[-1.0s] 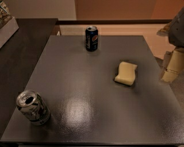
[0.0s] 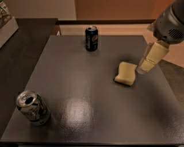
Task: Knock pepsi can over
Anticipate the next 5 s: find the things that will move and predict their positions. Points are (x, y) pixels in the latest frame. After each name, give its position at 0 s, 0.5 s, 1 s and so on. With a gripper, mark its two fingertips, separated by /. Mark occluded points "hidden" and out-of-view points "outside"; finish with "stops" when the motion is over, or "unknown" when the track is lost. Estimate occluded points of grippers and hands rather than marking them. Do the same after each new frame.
robot gripper: (141, 72)/(149, 28) (125, 62)/(139, 25) (109, 55)/(128, 24) (97, 48)/(117, 23) (89, 43)/(108, 23) (83, 40)/(102, 23) (81, 41)/(99, 25) (80, 41)/(95, 28) (82, 40)/(87, 33) (83, 39)/(88, 33) (86, 38)/(90, 32)

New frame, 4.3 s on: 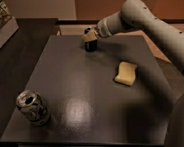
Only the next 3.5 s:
blue Pepsi can: (91, 39) (93, 37) (95, 35) (95, 35) (94, 40) (93, 46) (92, 49) (91, 52)
robot gripper: (83, 39)/(87, 33) (85, 38)/(90, 32) (87, 37)/(92, 31) (89, 39)/(93, 32) (88, 45)/(92, 38) (88, 51)/(91, 43) (89, 56)/(91, 47) (88, 59)/(90, 51)

